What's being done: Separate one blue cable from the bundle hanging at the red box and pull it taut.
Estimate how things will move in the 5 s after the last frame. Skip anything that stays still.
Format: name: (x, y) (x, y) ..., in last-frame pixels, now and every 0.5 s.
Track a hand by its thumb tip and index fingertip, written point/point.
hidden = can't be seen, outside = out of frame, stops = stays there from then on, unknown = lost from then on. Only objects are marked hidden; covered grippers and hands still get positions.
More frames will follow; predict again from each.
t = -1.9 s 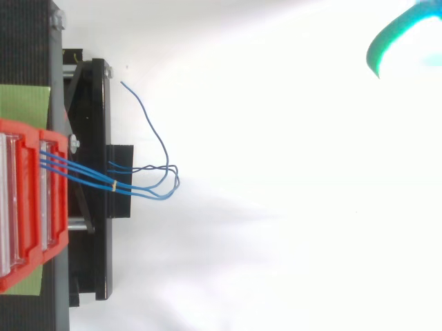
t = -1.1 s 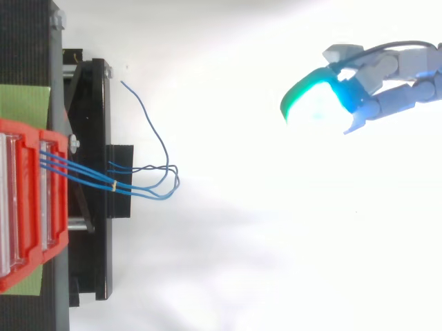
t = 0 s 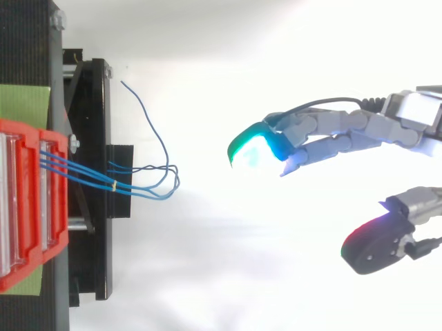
blue cable with yellow tag: (131, 160) (131, 160) (131, 160) (131, 160) (132, 162) (125, 176) (126, 168) (140, 177) (153, 186) (159, 197) (159, 202)
blue cable: (127, 177) (127, 177) (127, 177) (127, 177) (127, 177) (126, 178) (127, 179) (139, 186) (151, 194) (156, 205) (155, 210)
blue cable: (126, 181) (126, 181) (126, 181) (126, 181) (126, 181) (125, 183) (126, 183) (138, 191) (150, 198) (154, 209) (153, 215)
five-fingered robot hand: (339, 246)/(243, 175) (256, 213)/(189, 161) (216, 212)/(158, 166) (188, 217)/(136, 175) (188, 223)/(132, 183) (166, 225)/(118, 197) (164, 228)/(113, 197) (162, 243)/(120, 211) (161, 258)/(127, 225) (167, 274)/(135, 243) (166, 271)/(142, 253)

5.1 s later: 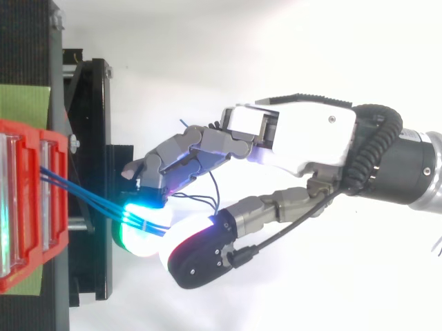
blue cable with yellow tag: (157, 201) (157, 199) (164, 198) (164, 196) (162, 194) (160, 192) (162, 192) (163, 191) (166, 176) (160, 158) (162, 156)
blue cable: (153, 209) (151, 208) (159, 206) (158, 205) (157, 202) (156, 202) (157, 201) (157, 200) (160, 187) (160, 171) (160, 164)
blue cable: (152, 214) (149, 212) (157, 210) (157, 209) (156, 206) (154, 206) (156, 205) (156, 204) (159, 192) (158, 176) (159, 170)
five-fingered robot hand: (164, 263)/(143, 253) (162, 269)/(148, 253) (178, 283)/(155, 252) (168, 267)/(157, 250) (172, 268)/(158, 248) (169, 259)/(156, 246) (174, 268)/(159, 246) (164, 246)/(160, 246) (167, 236)/(163, 230) (178, 219)/(164, 203) (170, 200)/(166, 200)

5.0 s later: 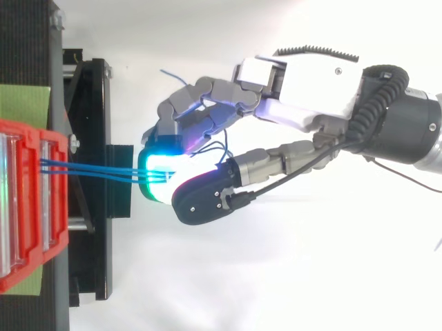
blue cable with yellow tag: (162, 156) (163, 157) (160, 155) (160, 153) (160, 151) (168, 148) (178, 144) (186, 141) (183, 137) (179, 134) (177, 134)
blue cable: (160, 164) (162, 164) (159, 163) (159, 162) (159, 161) (165, 161) (173, 161) (181, 160) (182, 158) (179, 157) (175, 157)
blue cable: (159, 170) (160, 169) (157, 168) (157, 167) (157, 166) (164, 166) (171, 166) (179, 164) (179, 162) (176, 160) (172, 159)
five-fingered robot hand: (170, 200)/(166, 200) (182, 225)/(168, 200) (169, 198)/(164, 199) (168, 192)/(167, 198) (167, 185)/(169, 197) (173, 189)/(177, 196) (180, 196)/(188, 194) (188, 202)/(197, 191) (196, 208)/(196, 187) (195, 200)/(192, 181) (189, 190)/(190, 179)

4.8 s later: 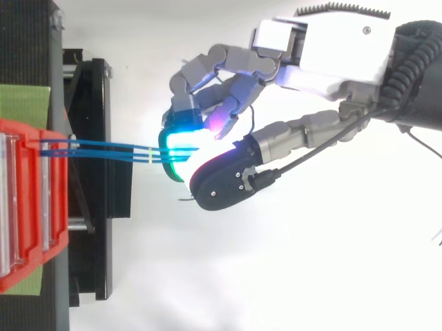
blue cable with yellow tag: (178, 133) (176, 134) (176, 133) (177, 136) (176, 136) (177, 133) (177, 131) (185, 132) (186, 130) stops
blue cable: (175, 161) (173, 152) (175, 152) (171, 154) (168, 156) (170, 154) (160, 158) (163, 156) stops
blue cable: (173, 161) (171, 155) (172, 156) (167, 158) (163, 160) (165, 158) (152, 161) (152, 159) (146, 159) (137, 159) (129, 161)
five-fingered robot hand: (187, 188)/(191, 179) (191, 192)/(189, 178) (186, 185)/(189, 176) (191, 193)/(189, 176) (191, 184)/(188, 174) (188, 182)/(188, 173) (197, 193)/(189, 169) (194, 170)/(191, 167) (195, 168)/(192, 165) (198, 172)/(193, 163) (198, 175)/(193, 162)

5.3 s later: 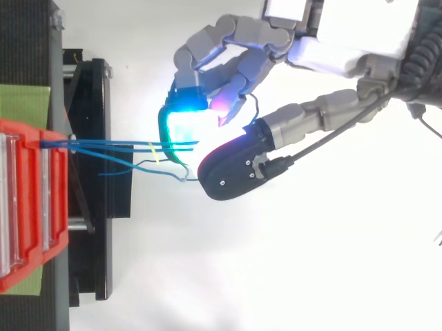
blue cable with yellow tag: (182, 128) (185, 126) (185, 126) (184, 126) (186, 126) (187, 126) (185, 125) (187, 124) (186, 119) stops
blue cable: (162, 157) (155, 157) (157, 154) (153, 160) (125, 170) (124, 167) (124, 166) (124, 166) (123, 163) stops
five-fingered robot hand: (195, 176)/(191, 162) (206, 191)/(191, 160) (198, 170)/(191, 159) (198, 179)/(192, 160) (207, 192)/(192, 159) (195, 167)/(193, 159) (190, 161)/(194, 159) (194, 159)/(198, 160) (196, 147)/(200, 156) (195, 140)/(200, 152) (195, 146)/(203, 154)

